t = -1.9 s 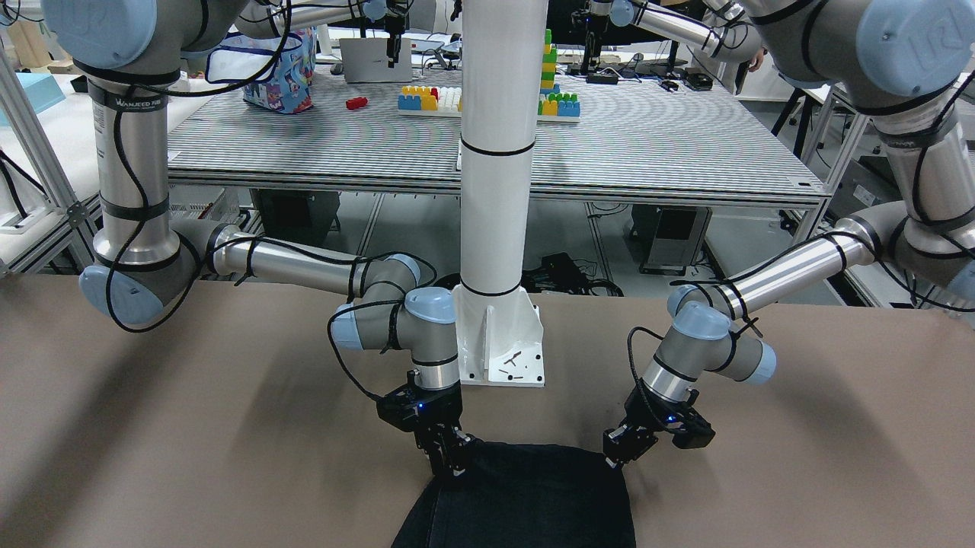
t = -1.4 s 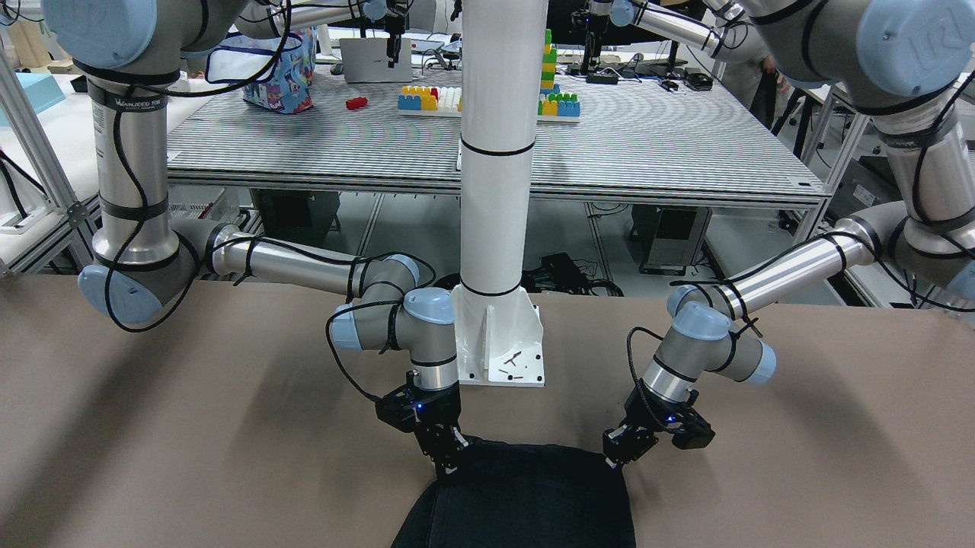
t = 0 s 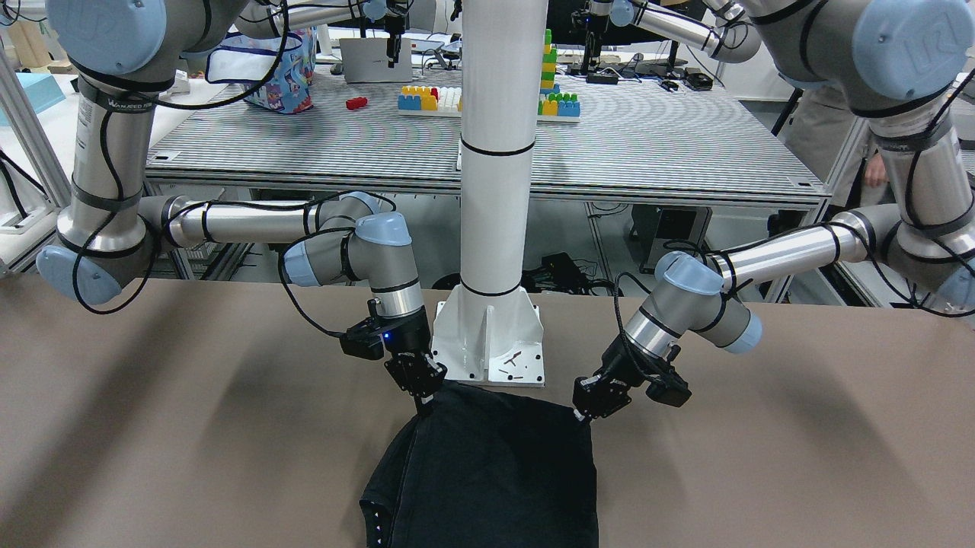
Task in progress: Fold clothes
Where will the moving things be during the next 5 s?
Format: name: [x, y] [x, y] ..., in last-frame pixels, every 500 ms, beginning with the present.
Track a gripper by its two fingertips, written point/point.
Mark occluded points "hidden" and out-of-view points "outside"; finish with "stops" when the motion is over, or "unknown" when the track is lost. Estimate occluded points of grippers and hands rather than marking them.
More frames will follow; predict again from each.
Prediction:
black garment: [487, 476] [484, 495] [481, 511] hidden hidden hidden hidden hidden hidden hidden hidden
left gripper: [422, 405]/[428, 400] [406, 447]/[413, 443] [392, 486]/[399, 481] outside outside outside outside outside outside outside outside
right gripper: [577, 416]/[583, 420] [581, 459]/[587, 464] [585, 498]/[591, 502] outside outside outside outside outside outside outside outside

